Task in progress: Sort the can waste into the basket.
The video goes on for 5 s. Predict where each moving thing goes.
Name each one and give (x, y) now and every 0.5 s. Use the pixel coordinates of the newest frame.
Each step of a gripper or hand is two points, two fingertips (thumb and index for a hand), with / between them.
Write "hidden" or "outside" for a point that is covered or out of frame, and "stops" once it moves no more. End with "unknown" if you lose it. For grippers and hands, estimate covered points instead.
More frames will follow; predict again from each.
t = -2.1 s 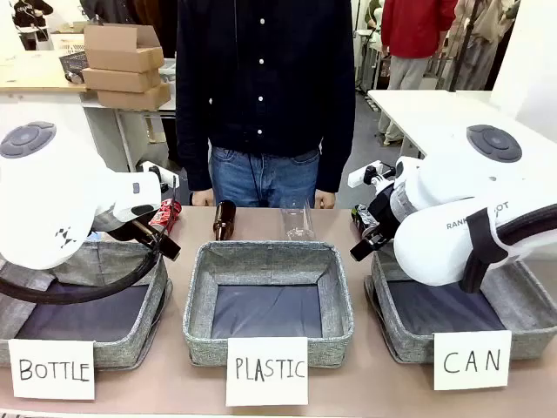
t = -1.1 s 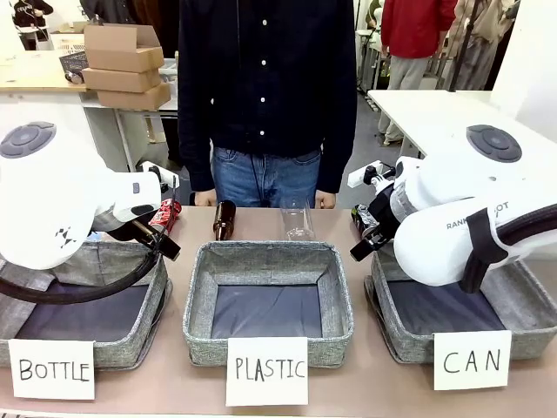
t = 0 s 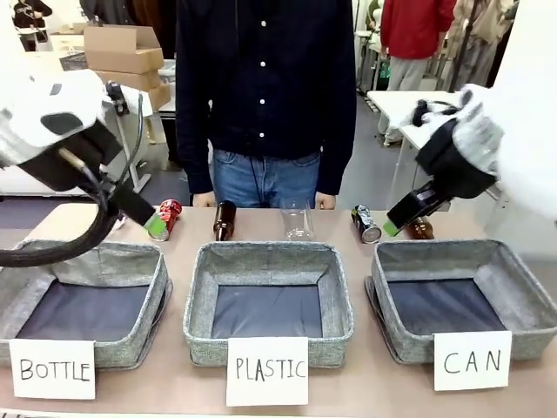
plastic water bottle with pink label: (110, 219) (110, 219) (110, 219) (120, 203) (136, 175) hidden hidden (252, 307) (241, 313) stops
hand on the left: (212, 207)/(206, 216) (210, 207)/(204, 215) (183, 185)/(178, 199) (162, 173)/(150, 184) (157, 176)/(130, 177) outside outside (260, 284)/(259, 309) (236, 232)/(232, 250) (206, 204)/(200, 214) (201, 207)/(195, 216)
hand on the right: (318, 208)/(323, 214) (317, 208)/(322, 215) (317, 208)/(322, 215) (316, 208)/(322, 214) (316, 207)/(321, 213) (319, 206)/(325, 212) (321, 207)/(326, 213) (322, 201)/(326, 207) (317, 203)/(322, 209) (305, 204)/(311, 210) (298, 202)/(305, 209)
robot's left gripper: (157, 229)/(125, 207) (93, 145)/(91, 164) (66, 124)/(76, 158) (52, 115)/(67, 152) stops
robot's right gripper: (423, 211)/(389, 229) (468, 207)/(454, 181) (489, 166)/(498, 116) (494, 172)/(504, 122) (466, 176)/(450, 142) (425, 202)/(393, 198) (428, 200)/(396, 196) (386, 209)/(356, 212) (385, 220)/(355, 222) (376, 224)/(355, 226) (372, 226)/(358, 226)

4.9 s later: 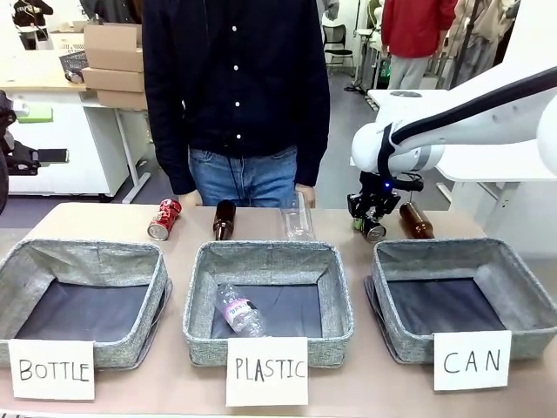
brown glass bottle: (224, 221) (224, 221) (224, 221) (233, 195) (266, 92) hidden (228, 3) (139, 205) (92, 306) (89, 308) (84, 311)
black and lime soda can: (370, 224) (369, 223) (389, 208) (454, 227) (472, 266) (434, 317) stops
hand on the left: (200, 207)/(194, 216) (203, 206)/(197, 215) (230, 194)/(222, 202) (242, 190)/(230, 201) (258, 71)/(278, 98) outside outside (108, 293)/(92, 322) (149, 230)/(134, 251) (182, 192)/(170, 206) (192, 201)/(184, 212)
hand on the right: (298, 202)/(305, 209) (301, 203)/(308, 210) (313, 203)/(318, 210) (317, 205)/(322, 211) (316, 207)/(321, 213) (315, 206)/(320, 212) (313, 207)/(318, 214) (314, 204)/(318, 210) (311, 203)/(315, 209) (304, 204)/(310, 210) (297, 204)/(304, 211)
robot's left gripper: (53, 117)/(68, 153) (53, 117)/(68, 153) (53, 116)/(68, 153) (53, 116)/(68, 153) (53, 116)/(68, 153) (53, 116)/(68, 153) (53, 116)/(68, 153) (53, 116)/(68, 153) (53, 116)/(67, 153) (53, 116)/(68, 153) (85, 140)/(78, 168)
robot's right gripper: (373, 226)/(357, 227) (371, 225)/(359, 226) (382, 199)/(369, 198) (466, 246)/(462, 249) (471, 253)/(468, 260) (470, 246)/(464, 255) (465, 232)/(456, 236) (461, 180)/(458, 146) (454, 192)/(447, 164) stops

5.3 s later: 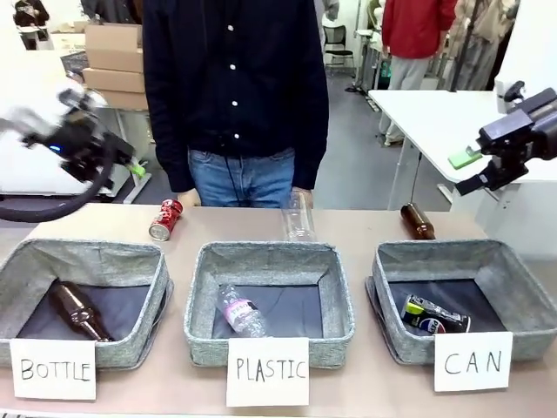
plastic water bottle with pink label: (241, 313) (241, 313) (241, 313) (241, 313) (241, 313) (241, 313) (241, 313) (240, 313) (234, 309) (229, 301) (229, 301)
dented red soda can: (164, 219) (164, 219) (164, 219) (164, 219) (164, 219) (164, 219) (164, 220) (163, 215) (157, 190) (177, 175) (254, 169)
brown glass bottle: (81, 313) (76, 314) (72, 316) (67, 317) (63, 319) stops
clear unlabelled plastic bottle: (298, 223) hidden hidden hidden hidden hidden hidden (283, 296) (281, 299) (275, 303) (275, 303)
hand on the left: (198, 206)/(192, 215) (203, 206)/(197, 215) (208, 206)/(201, 215) (212, 206)/(206, 215) (217, 206)/(210, 214) (219, 206)/(213, 214) (216, 206)/(210, 214) (211, 206)/(205, 214) (209, 206)/(203, 215) (207, 209)/(201, 218) (201, 208)/(195, 217)
hand on the right: (293, 205)/(300, 212) outside outside outside outside outside outside (285, 265)/(311, 290) (292, 226)/(304, 242) (308, 205)/(314, 211) (302, 204)/(308, 210)
robot's left gripper: (135, 167)/(109, 181) (143, 182)/(115, 191) (143, 182)/(115, 191) (148, 194)/(119, 199) (177, 206)/(149, 207) (185, 226)/(160, 226) (178, 227)/(163, 227) (177, 227)/(163, 227) (166, 189)/(152, 191) (175, 183)/(165, 185) (173, 176)/(161, 178)

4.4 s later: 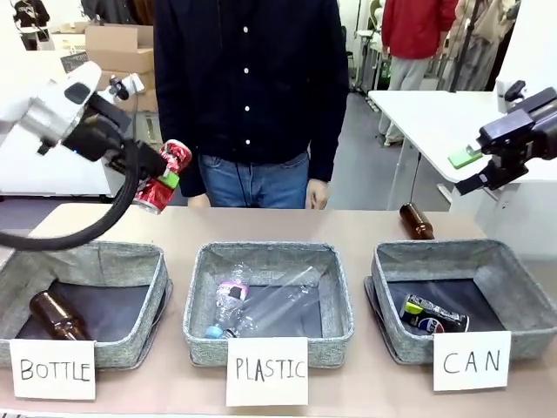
dented red soda can: (162, 177) (239, 170) (316, 164) (381, 186) (418, 240) (433, 268) (448, 283) stops
black and lime soda can: (434, 317) (434, 317) (434, 317) (434, 317) (434, 317) (444, 321) (450, 324) stops
brown glass bottle: (418, 223) (418, 223) (418, 223) (418, 223) hidden hidden hidden (298, 10) hidden hidden hidden
hand on the left: (208, 209)/(202, 218) (202, 208)/(196, 217) (197, 208)/(191, 216) (201, 208)/(195, 217) (218, 209)/(211, 217) (215, 208)/(209, 216) (213, 207)/(207, 215) (213, 205)/(207, 214) (213, 207)/(207, 215) (234, 92)/(241, 111) (206, 125)/(202, 146)
hand on the right: (309, 205)/(315, 211) (303, 204)/(309, 210) (298, 204)/(304, 210) (294, 204)/(300, 210) outside outside outside (284, 10)/(302, 15) outside outside outside
robot's left gripper: (176, 182)/(166, 183) (172, 176)/(160, 178) (255, 164)/(245, 163) (416, 209)/(408, 201) (424, 253)/(414, 243) (430, 259)/(414, 244) (425, 242)/(403, 224) (320, 202)/(296, 196) (183, 143)/(162, 166) (132, 131)/(117, 160) (143, 133)/(127, 160)
robot's right gripper: (457, 190)/(451, 162) (457, 190)/(451, 163) outside outside outside outside outside outside (397, 187)/(382, 163) (396, 166)/(401, 118) (376, 174)/(375, 128)

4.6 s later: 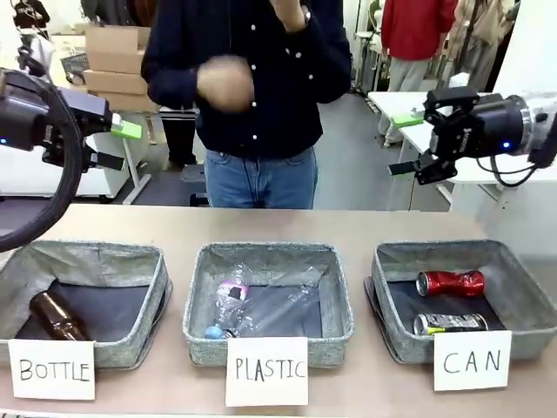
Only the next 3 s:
brown glass bottle: hidden hidden hidden (101, 278) (99, 289) (96, 301) (95, 307)
hand on the left: (239, 63)/(250, 85) (197, 140)/(190, 161) (155, 218)/(131, 237) (126, 275)/(91, 292) (152, 249)/(128, 263) (178, 224)/(166, 234) (194, 208)/(188, 217)
hand on the right: outside outside outside (309, 204)/(313, 209) (304, 204)/(309, 210) (299, 204)/(305, 210) (296, 205)/(303, 211)
robot's right gripper: (388, 170)/(391, 122) (377, 173)/(377, 127) stops

